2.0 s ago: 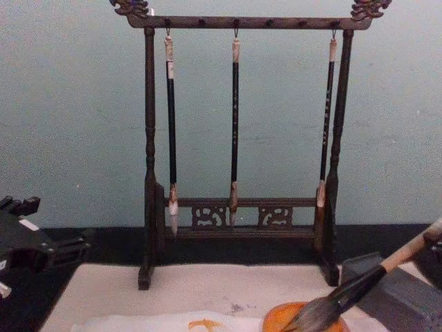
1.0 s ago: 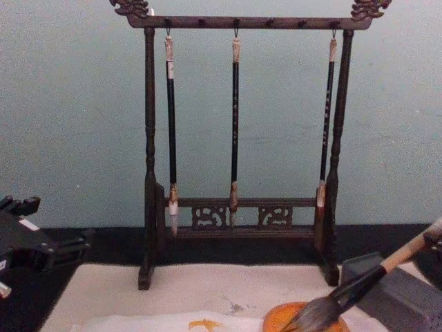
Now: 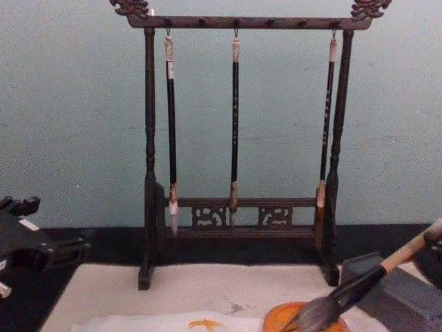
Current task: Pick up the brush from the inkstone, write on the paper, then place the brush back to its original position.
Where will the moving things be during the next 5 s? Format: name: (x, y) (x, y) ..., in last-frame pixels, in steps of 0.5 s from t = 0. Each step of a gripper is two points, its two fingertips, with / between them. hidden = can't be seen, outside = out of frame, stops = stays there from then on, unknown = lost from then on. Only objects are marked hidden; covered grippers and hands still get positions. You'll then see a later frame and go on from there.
right gripper: (428, 238)/(441, 271) (428, 238)/(441, 271) (426, 237)/(441, 271) (424, 231)/(441, 268) (425, 217)/(441, 259) (415, 221)/(441, 264) (397, 216)/(428, 259) (392, 213)/(423, 257) (389, 215)/(419, 259) (389, 215)/(419, 259) (396, 223)/(413, 248)

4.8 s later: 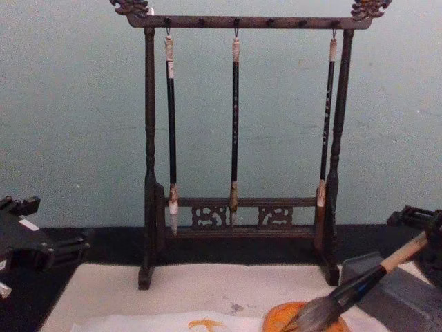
large calligraphy brush with wooden handle: (365, 279) (365, 281) (372, 287) (374, 285) (370, 256) (368, 225) (366, 215) (369, 216) (370, 230) (358, 254) (329, 273)
right gripper: (392, 219)/(415, 254) (403, 228)/(410, 240) (408, 233)/(413, 242) (406, 227)/(411, 235) (402, 193)/(406, 200) (392, 148)/(397, 152) (375, 122)/(380, 122) (370, 110)/(376, 107) (364, 115)/(371, 112) (343, 134)/(349, 130) (307, 149)/(314, 144)

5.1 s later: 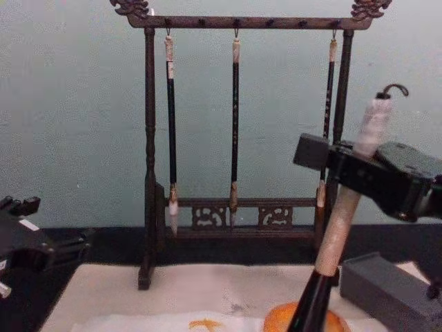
large calligraphy brush with wooden handle: (323, 277) (300, 294) (285, 303) (297, 319) (316, 319) (344, 317) (365, 315) (375, 306) (369, 255) (363, 195) (361, 194)
right gripper: (300, 151)/(307, 147) (276, 171)/(283, 165) (260, 178)/(267, 173) (268, 198)/(275, 192) (287, 200)/(294, 194) (315, 199)/(322, 193) (337, 197)/(344, 192) (347, 190)/(354, 185) (352, 141)/(359, 137) (369, 92)/(376, 91) (386, 112)/(392, 116)

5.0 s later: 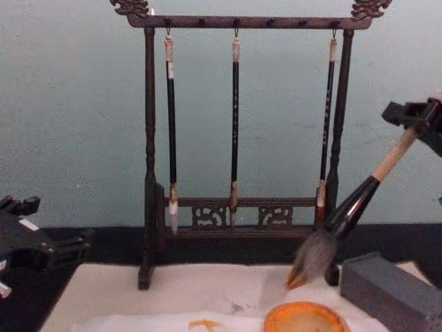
large calligraphy brush with wooden handle: (361, 194) (361, 221) (364, 243) (363, 256) (360, 267) (360, 270) (360, 273) (362, 276) stops
right gripper: (386, 112)/(392, 116) (394, 157)/(400, 163) (399, 185)/(404, 192) (395, 199)/(400, 205) (393, 208)/(399, 215) (392, 212)/(397, 219) (390, 213)/(395, 221) (384, 206)/(395, 224) (380, 198)/(403, 234) (377, 193)/(407, 239) (394, 202)/(425, 245)

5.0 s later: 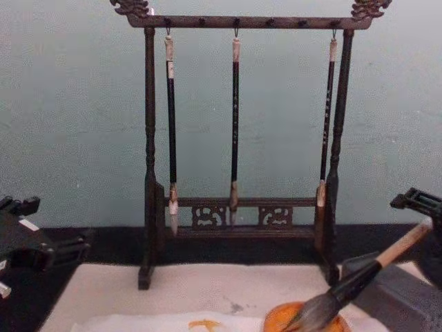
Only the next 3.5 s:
right gripper: (394, 202)/(425, 245) (421, 193)/(441, 219) (393, 176)/(441, 190) (364, 188)/(413, 184) (352, 206)/(401, 192) (350, 210)/(399, 195) stops

